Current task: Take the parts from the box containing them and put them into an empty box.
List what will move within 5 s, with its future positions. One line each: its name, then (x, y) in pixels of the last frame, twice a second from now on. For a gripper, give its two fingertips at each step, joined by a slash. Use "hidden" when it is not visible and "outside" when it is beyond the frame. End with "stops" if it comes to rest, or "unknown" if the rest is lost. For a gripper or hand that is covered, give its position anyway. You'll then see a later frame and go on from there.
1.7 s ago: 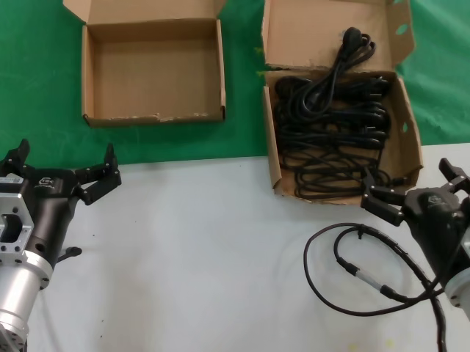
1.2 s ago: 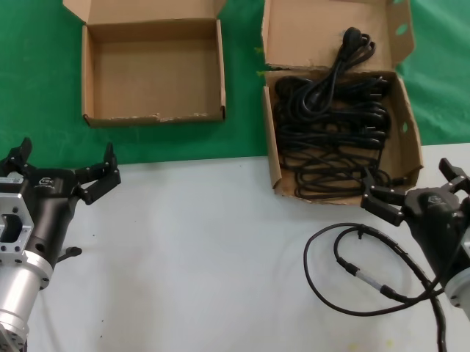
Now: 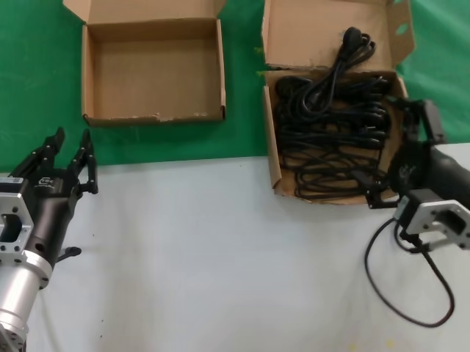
robot's left gripper: (57, 131)/(89, 132) (69, 130)/(78, 130) stops
robot's right gripper: (356, 171)/(387, 99) (358, 131)/(354, 63) (351, 107)/(336, 45) (345, 118)/(324, 65) (345, 105)/(329, 67) (339, 94)/(331, 71) (336, 92)/(334, 85) (336, 85)/(334, 78) (339, 93)/(334, 77) (339, 101)/(329, 73) (335, 94)/(327, 75)

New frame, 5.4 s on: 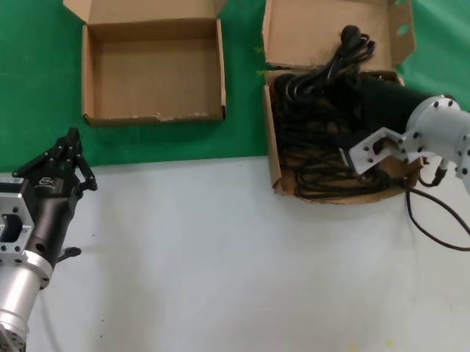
bundled black power cord: (329, 69) (319, 66) (255, 40) (186, 30) (158, 41) (150, 71) (144, 95) stops
robot's left gripper: (71, 130)/(76, 130) (71, 130)/(76, 130) (71, 130)/(76, 130) (71, 130)/(76, 130) (71, 130)/(76, 130) (71, 130)/(76, 130) (71, 130)/(76, 130) (71, 130)/(76, 130) (67, 130)/(79, 130) (57, 132)/(86, 133) (38, 138)/(98, 140)
robot's right gripper: (327, 93)/(323, 83) (313, 75)/(312, 69) (253, 43)/(253, 35) (182, 36)/(181, 29) (161, 43)/(160, 33) (181, 26)/outside (236, 4)/outside (281, 27)/outside (283, 35)/outside (295, 61)/outside (311, 90)/(386, 34)

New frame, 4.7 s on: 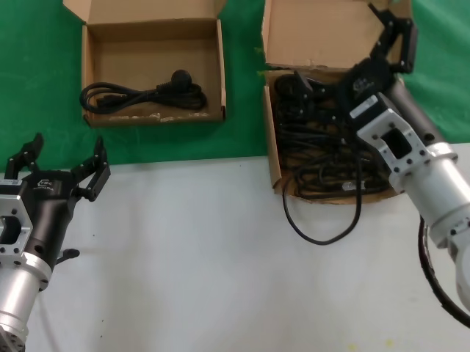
robot's left gripper: (49, 134)/(91, 136) (32, 140)/(102, 143) (24, 145)/(105, 147) (21, 147)/(104, 149) stops
robot's right gripper: (302, 73)/(373, 8) (318, 101)/(394, 51) (335, 128)/(414, 93) (354, 154)/(432, 134) (365, 167)/(442, 156) stops

